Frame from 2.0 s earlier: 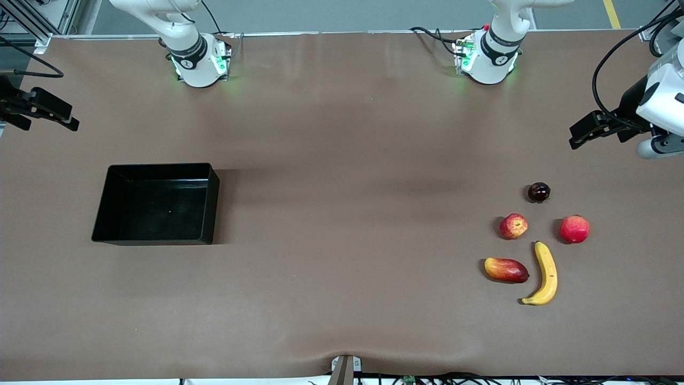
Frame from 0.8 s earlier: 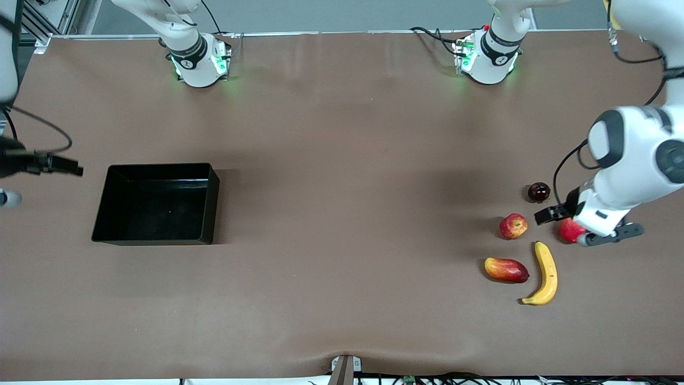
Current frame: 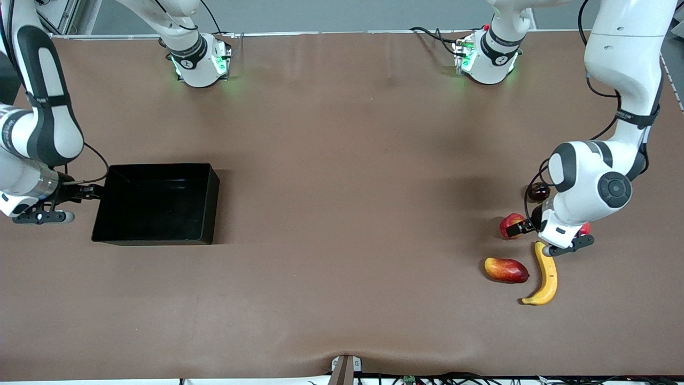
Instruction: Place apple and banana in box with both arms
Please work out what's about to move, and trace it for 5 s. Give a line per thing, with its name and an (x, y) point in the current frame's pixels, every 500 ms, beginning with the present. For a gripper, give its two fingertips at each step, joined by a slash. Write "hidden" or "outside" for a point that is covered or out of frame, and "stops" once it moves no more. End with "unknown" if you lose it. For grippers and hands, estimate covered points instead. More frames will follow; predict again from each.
black box: (156, 204) (156, 204) (156, 201) (187, 190) (268, 181) (328, 181) (351, 185) (364, 187) stops
red-yellow apple: (514, 226) (514, 226) (517, 224) (512, 205) (470, 196) (431, 189) (405, 182) (385, 172) hidden (385, 171) (385, 171)
robot's left gripper: (509, 234)/(535, 225) (503, 233)/(523, 226) (507, 231)/(527, 226) (502, 211)/(523, 206) (461, 203)/(482, 197) (413, 195)/(434, 189) (397, 195)/(417, 189) (374, 179)/(393, 175) (374, 178)/(395, 174) (388, 187)/(418, 178) (484, 231)/(517, 222)
robot's right gripper: (79, 200)/(109, 198) (94, 205)/(105, 204) (102, 200)/(103, 200) (123, 190)/(126, 190) (212, 186)/(214, 185) (279, 186)/(281, 185) (309, 189)/(312, 189) (292, 191)/(316, 189) (222, 186)/(257, 187) (143, 173)/(184, 177) (60, 157)/(102, 161)

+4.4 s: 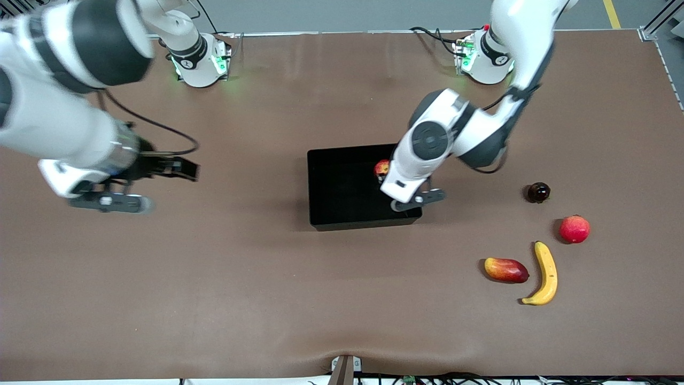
yellow banana: (545, 275) (545, 275) (545, 275) (545, 275) (548, 275) (558, 280) (518, 264) (464, 242) (410, 220) (352, 189) (341, 185)
robot's left gripper: (382, 185)/(412, 177) (472, 225)/(504, 216) (529, 258)/(562, 254) (543, 269)/(575, 268) (546, 272)/(569, 271) (558, 277)/(570, 276) (551, 267)/(564, 266) (482, 239)/(494, 237) (403, 208)/(414, 204) (350, 180)/(361, 177) (339, 179)/(349, 176)
robot's right gripper: (155, 174)/(195, 177) (70, 159)/(112, 164) (19, 137)/(60, 136) (25, 130)/(66, 129) (27, 131)/(70, 130) (22, 134)/(65, 134) (17, 133)/(60, 133) (19, 134)/(63, 134) (18, 134)/(62, 134) (15, 138)/(59, 137) (19, 140)/(63, 139)

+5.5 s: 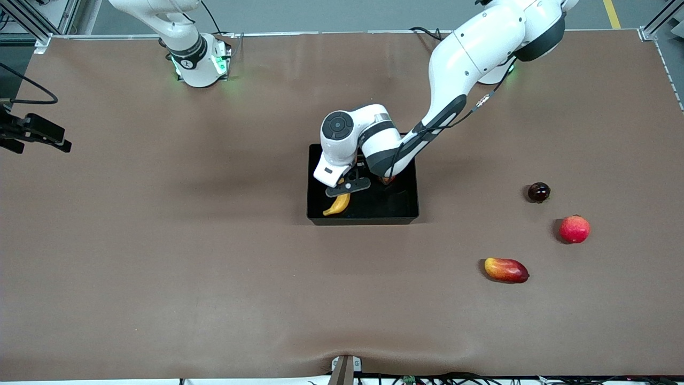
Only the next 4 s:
robot's left gripper: (334, 183)/(349, 179) (354, 216)/(385, 206) (456, 227)/(490, 212) (514, 210)/(554, 198) (574, 178)/(618, 171) (586, 136)/(628, 132) (586, 125)/(631, 121) (596, 128)/(640, 120) (599, 130)/(644, 122)

